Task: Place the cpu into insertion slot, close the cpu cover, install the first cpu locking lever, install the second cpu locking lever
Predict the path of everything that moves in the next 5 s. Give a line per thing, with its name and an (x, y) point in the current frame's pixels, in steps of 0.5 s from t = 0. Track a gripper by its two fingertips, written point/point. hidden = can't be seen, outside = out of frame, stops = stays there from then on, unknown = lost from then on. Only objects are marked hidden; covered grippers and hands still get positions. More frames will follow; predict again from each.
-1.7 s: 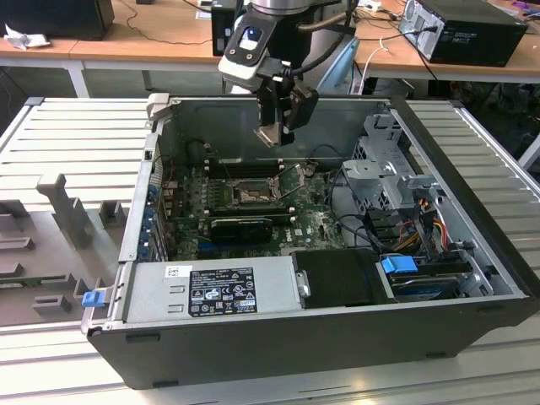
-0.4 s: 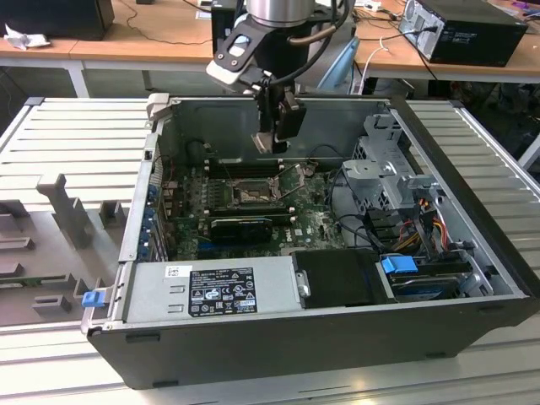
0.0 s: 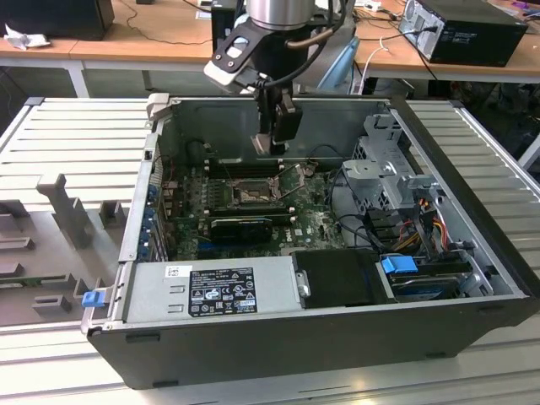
square silver CPU: (266, 145) (265, 148) (265, 151) (265, 154) (265, 157) (264, 162) (264, 167) (264, 171) (262, 175) (257, 180) (257, 183)
gripper: (276, 155)/(267, 137) (273, 158)/(267, 140) (272, 162)/(267, 144) (272, 165)/(268, 147) (271, 169)/(268, 150) (270, 172)/(267, 154) (269, 178)/(266, 160) (270, 183)/(267, 165) (268, 187)/(266, 169) (261, 191)/(259, 174) (261, 195)/(258, 178)

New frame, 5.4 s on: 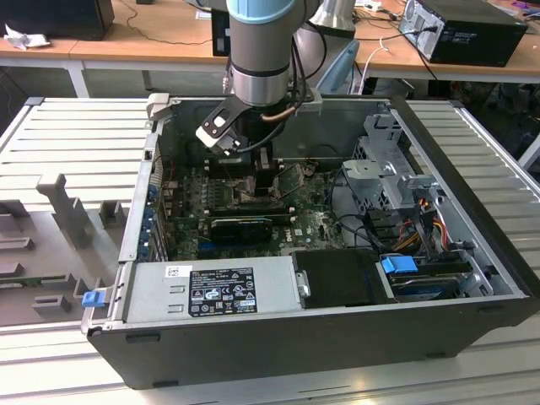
gripper: (261, 197)/(258, 180) (260, 199)/(257, 182) (258, 199)/(255, 182) (256, 201)/(254, 184) (255, 203)/(254, 186) (255, 203)/(253, 187) (255, 205)/(253, 185) (255, 203)/(253, 183) (254, 191)/(254, 187) (254, 186)/(254, 186) (256, 186)/(256, 186)

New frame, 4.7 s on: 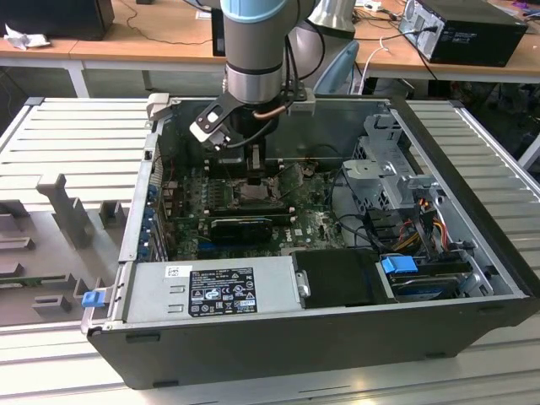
gripper: (254, 186)/(254, 185) (257, 186)/(257, 186) (257, 185)/(257, 185) (257, 185)/(257, 184) (257, 184)/(257, 184) (260, 180)/(260, 179) (267, 176)/(267, 176) (287, 174)/(287, 174) (298, 174)/(298, 174) (308, 174)/(308, 174) (313, 174)/(313, 174)

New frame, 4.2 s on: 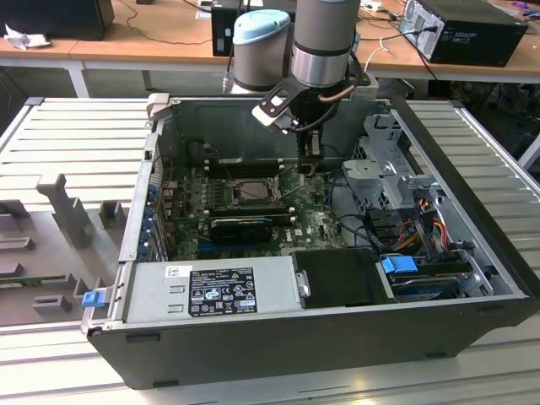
gripper: (302, 174)/(302, 174) (311, 174)/(311, 174) (313, 175)/(313, 175) (312, 176)/(312, 176) (309, 176)/(309, 176) (308, 177)/(308, 176) stops

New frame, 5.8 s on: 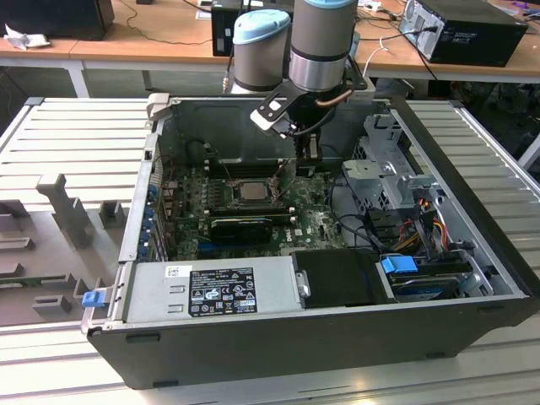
metal CPU socket cover: (284, 177) (283, 177) (281, 177) (279, 176) (277, 175) (270, 180) (264, 184) (257, 189) stops
gripper: (301, 177)/(301, 176) (300, 177)/(300, 176) (298, 177)/(298, 176) (298, 177)/(298, 177) (296, 177)/(296, 177) (291, 177)/(291, 177) (286, 177)/(286, 177) (276, 181)/(276, 181) (268, 183)/(268, 183) (263, 185)/(263, 185) (258, 186)/(258, 186)

